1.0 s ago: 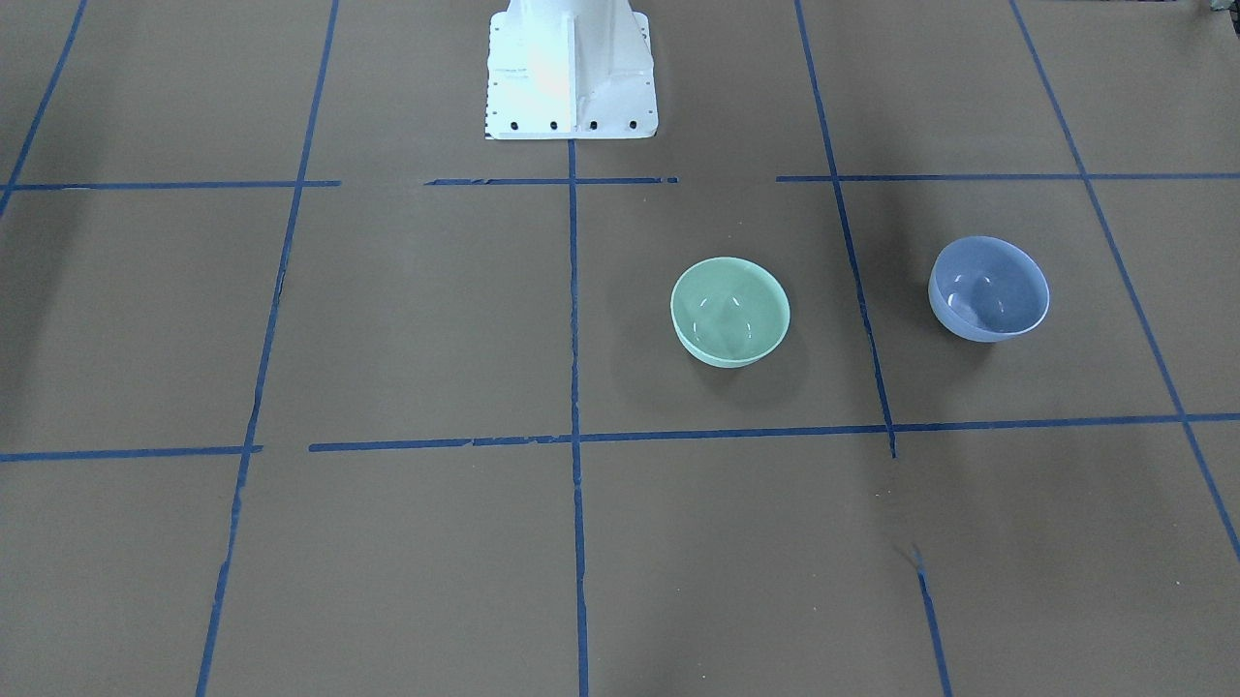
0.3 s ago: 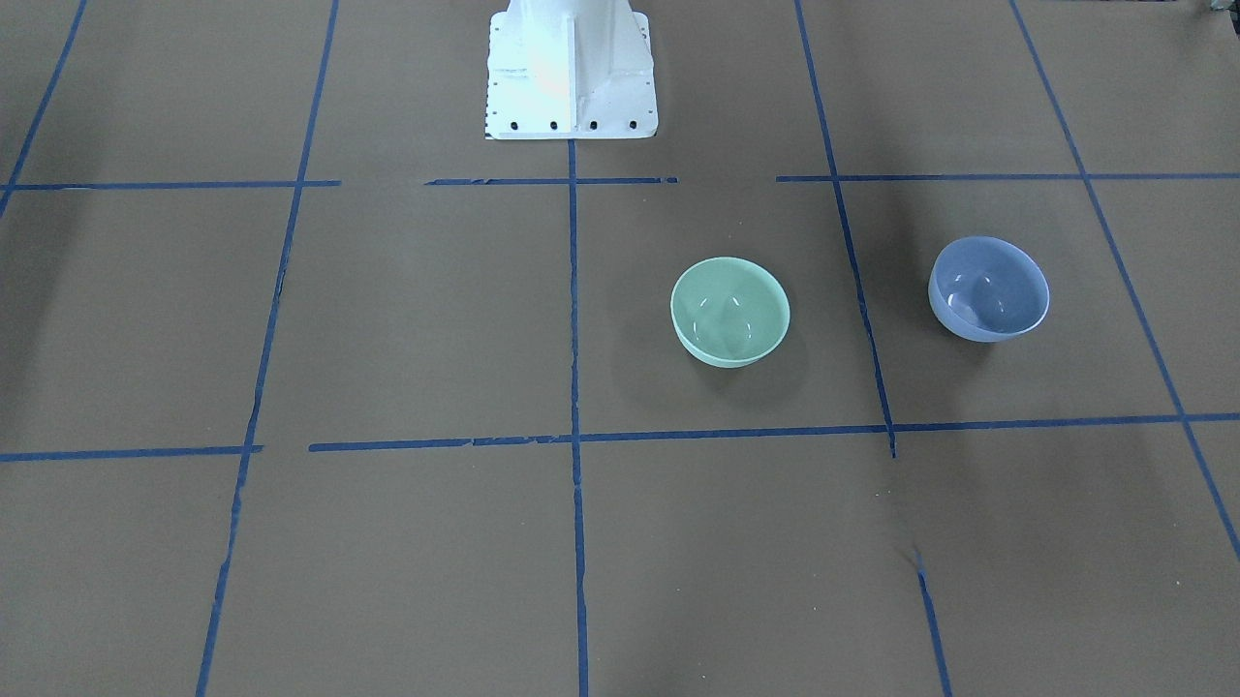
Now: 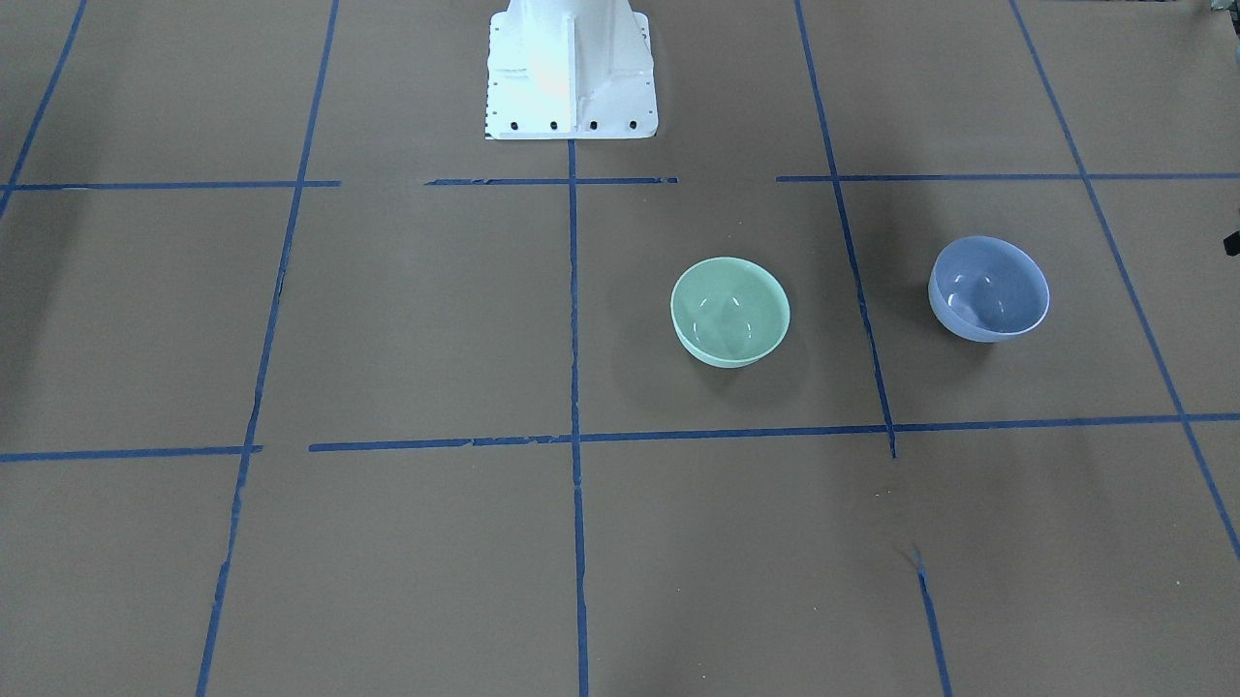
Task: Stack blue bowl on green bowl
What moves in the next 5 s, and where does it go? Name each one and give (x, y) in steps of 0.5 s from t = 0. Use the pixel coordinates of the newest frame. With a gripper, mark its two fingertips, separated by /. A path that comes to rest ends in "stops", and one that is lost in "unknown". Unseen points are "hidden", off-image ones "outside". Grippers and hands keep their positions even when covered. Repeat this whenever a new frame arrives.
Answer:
blue bowl: (988, 288) (988, 288) (988, 288) (995, 278) (1006, 263) (1016, 248) (1083, 215) (989, 203) (897, 215) (805, 245) (739, 271)
robot's left gripper: outside/(1223, 250) (1167, 274)/(1097, 267) (1096, 291)/(1034, 285) (1062, 294)/(1006, 290) (1030, 296)/(1021, 295) (1059, 264)/(1056, 264) (1141, 226)/(1138, 226) (1099, 207)/(1096, 207) (895, 210)/(892, 210) (808, 248)/(805, 248) (786, 279)/(783, 279)

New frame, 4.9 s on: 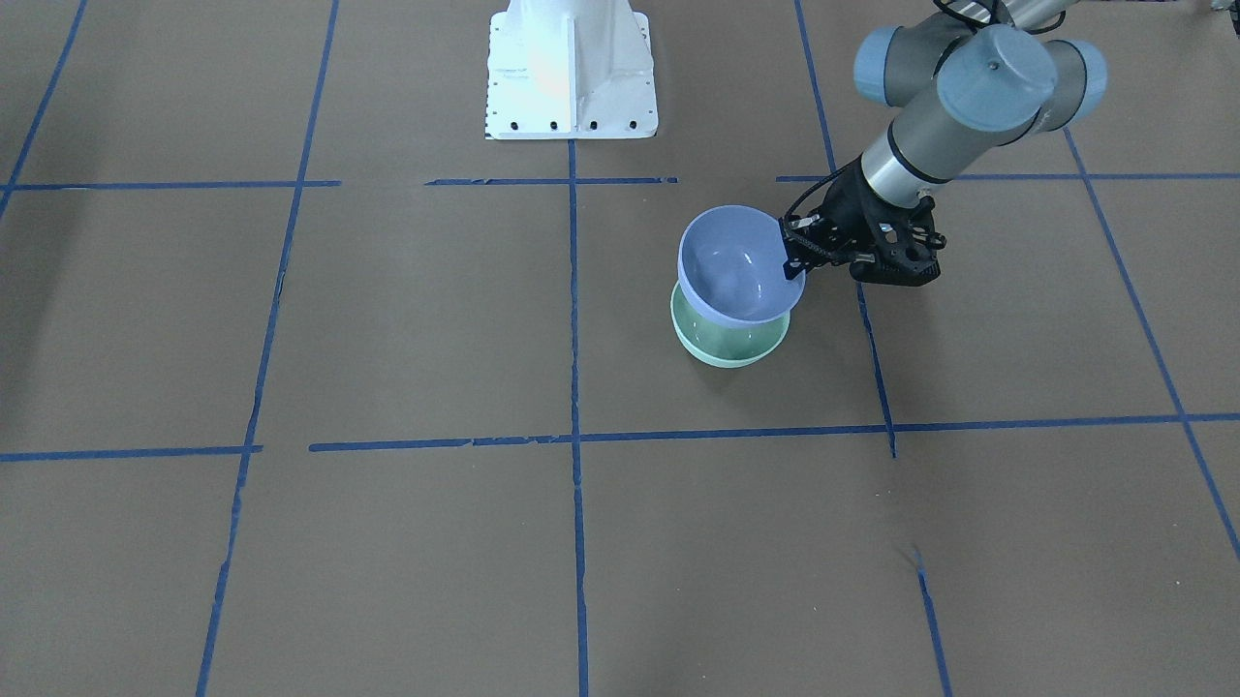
blue bowl: (740, 267) (736, 281) (734, 290) (733, 296) stops
robot's left gripper: (790, 273)/(787, 273) (784, 288)/(781, 288) (797, 290)/(770, 286) (834, 289)/(772, 277) (978, 314)/(901, 293) (1231, 296)/(1140, 279) outside outside outside outside outside

